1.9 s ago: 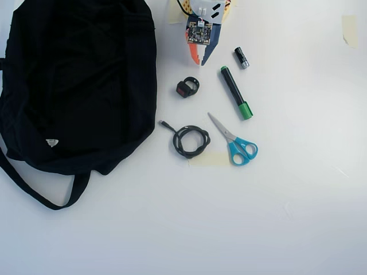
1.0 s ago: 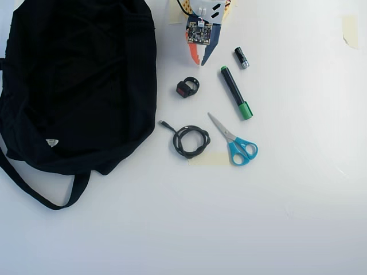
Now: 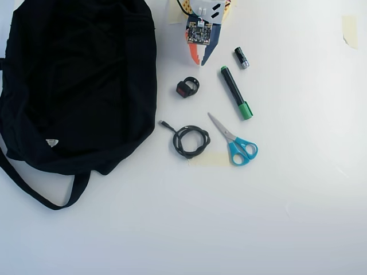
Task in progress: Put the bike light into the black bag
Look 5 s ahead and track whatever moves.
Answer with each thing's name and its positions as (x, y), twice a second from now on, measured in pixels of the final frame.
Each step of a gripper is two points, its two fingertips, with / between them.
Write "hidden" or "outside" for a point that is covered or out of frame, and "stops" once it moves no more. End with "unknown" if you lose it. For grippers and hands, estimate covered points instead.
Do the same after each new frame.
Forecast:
orange and blue gripper: (198, 65)/(202, 65) (200, 76)/(204, 77) (222, 90)/(227, 91) (229, 127)/(235, 128) (230, 156)/(237, 157) (217, 166)/(224, 167) (208, 149)/(214, 150) (209, 107)/(214, 108) (211, 90)/(216, 91) (215, 81)/(220, 79) (214, 69)/(218, 67)

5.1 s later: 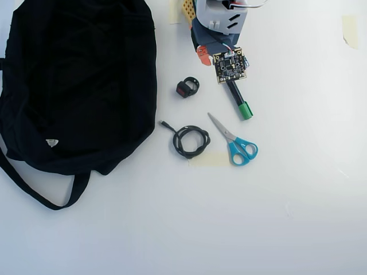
black bike light with strap: (188, 87) (188, 87) (188, 87) (188, 87) (188, 87) (188, 87) (188, 87) (188, 87) (189, 86) (193, 82) (195, 80)
orange and blue gripper: (213, 66)/(218, 64) (208, 65)/(212, 62) (189, 76)/(196, 71) (174, 85)/(190, 75) (170, 92)/(191, 79) (171, 99)/(192, 86) (172, 100)/(193, 87) (174, 100)/(193, 86) (177, 97)/(193, 85) (185, 89)/(193, 83) (187, 87)/(196, 81)

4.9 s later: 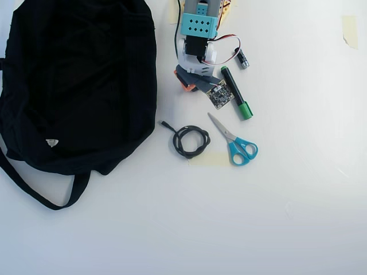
black bike light with strap: (193, 81) (202, 76) (201, 71) (185, 67) (135, 63) (82, 53) (76, 46) (76, 48) stops
orange and blue gripper: (185, 88)/(194, 82) (191, 82)/(201, 77) (188, 78)/(200, 73) (170, 72)/(186, 69) (119, 61)/(135, 64) (69, 49)/(80, 58) (66, 41)/(76, 47) (109, 65)/(116, 70) (154, 81)/(158, 83) (184, 70)/(188, 71) (202, 63)/(206, 64)

